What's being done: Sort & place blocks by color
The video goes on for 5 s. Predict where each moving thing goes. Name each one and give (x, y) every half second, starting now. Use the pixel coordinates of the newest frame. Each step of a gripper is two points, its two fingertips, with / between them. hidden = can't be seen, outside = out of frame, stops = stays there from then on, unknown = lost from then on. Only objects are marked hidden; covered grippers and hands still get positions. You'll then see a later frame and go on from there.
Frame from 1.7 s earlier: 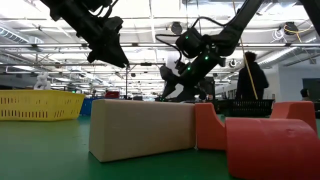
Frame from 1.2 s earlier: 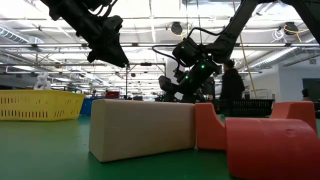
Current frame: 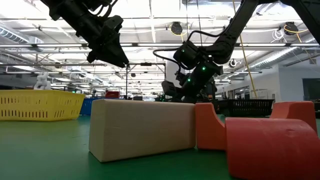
red rectangular block: hidden (167, 100) (160, 86) (150, 66) (144, 54) (137, 40) (134, 32) (124, 44) (83, 70) (50, 89) (47, 104)
robot's left gripper: (124, 67)/(128, 64) (124, 65)/(127, 62) (127, 54)/(127, 50) (135, 42)/(132, 35) (136, 44)/(134, 35) (136, 42)/(133, 33) (137, 36)/(135, 30) (133, 43)/(132, 37) (76, 73)/(78, 70) (45, 80)/(48, 78) (42, 82)/(50, 77)
robot's right gripper: (171, 112)/(176, 113) (165, 107)/(170, 108) (157, 82)/(160, 84) (151, 70)/(154, 73) (149, 61)/(150, 65) (140, 39)/(140, 44) (140, 39)/(141, 47) (175, 66)/(179, 70) (175, 79)/(182, 82) (167, 92)/(175, 96) (157, 108)/(165, 108)

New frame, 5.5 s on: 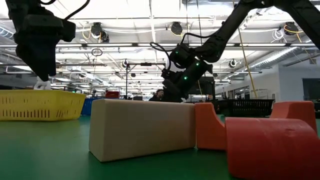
robot's left gripper: (46, 81)/(53, 76) (52, 81)/(60, 77) (56, 81)/(63, 75) (57, 81)/(64, 75) (58, 80)/(66, 75) (60, 80)/(66, 75) (63, 79)/(70, 75) stops
robot's right gripper: (158, 110)/(163, 111) (157, 114)/(161, 114) (158, 115)/(160, 114) (158, 112)/(160, 112) (149, 99)/(152, 99) (142, 89)/(148, 92) (155, 96)/(160, 96) (154, 111)/(156, 109) (152, 120)/(154, 117) (157, 120)/(159, 118) (160, 120)/(161, 119)

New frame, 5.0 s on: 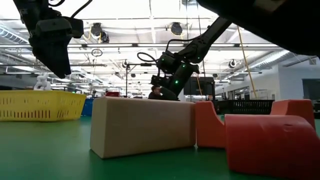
small orange block: hidden hidden hidden hidden hidden hidden hidden hidden hidden (229, 81) (205, 44)
robot's left gripper: (64, 78)/(69, 75) (64, 78)/(69, 75) (68, 77)/(74, 73) (80, 72)/(88, 65) (84, 70)/(91, 62) (91, 66)/(98, 57) (93, 65)/(100, 55) (93, 65)/(100, 55) (93, 65)/(100, 55) (96, 63)/(105, 52) (126, 39)/(125, 31)
robot's right gripper: (160, 120)/(161, 119) (175, 103)/(176, 102) (207, 85)/(209, 85) (234, 98)/(238, 97) (233, 96)/(240, 95) (229, 84)/(236, 90) (259, 101)/(267, 105) (279, 128)/(285, 126) (279, 130)/(282, 128) (259, 115)/(263, 116) (196, 51)/(197, 60)

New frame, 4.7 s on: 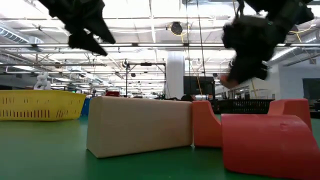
small orange block: (229, 81) (189, 19) (171, 10) (147, 4) (130, 0) (126, 0) (123, 0) hidden hidden hidden hidden
robot's left gripper: (108, 55)/(115, 44) (133, 34)/(129, 27) (146, 19)/(136, 10) (145, 9)/outside outside outside (118, 1)/outside outside outside outside (57, 41)/(40, 21)
robot's right gripper: (224, 89)/(226, 94) (188, 22)/(186, 34) (170, 15)/(167, 30) (145, 4)/(141, 19) outside/(126, 13) outside/(127, 9) outside/(150, 2) (195, 19)/(194, 47) (252, 79)/(257, 98) (250, 75)/(252, 98) (222, 12)/(219, 42)

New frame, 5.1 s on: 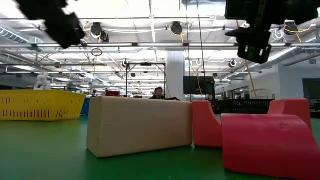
flat blue block: hidden hidden hidden hidden hidden (314, 118) (264, 91) (240, 80) hidden hidden hidden
robot's left gripper: (82, 45)/(71, 31) (132, 29)/(130, 20) (137, 35)/(136, 28) (134, 40)/(133, 35) (134, 40)/(133, 35) (133, 40)/(132, 36) (139, 31)/(138, 25) (139, 30)/(139, 24) (139, 31)/(139, 23) (138, 32)/(139, 22) (136, 51)/(137, 42)
robot's right gripper: (227, 16)/(225, 45) outside outside outside outside outside (252, 100)/(251, 100) (235, 81)/(238, 80) (235, 87)/(240, 86) (230, 86)/(238, 85) (209, 66)/(215, 75)

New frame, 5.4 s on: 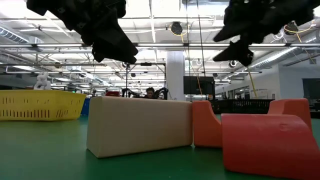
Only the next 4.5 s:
robot's left gripper: (136, 62)/(137, 55) (135, 62)/(136, 54) (131, 66)/(131, 60) (128, 69)/(128, 64) (127, 68)/(127, 62) (129, 65)/(128, 58) stops
robot's right gripper: (213, 50)/(213, 66) outside outside outside outside outside outside outside outside outside

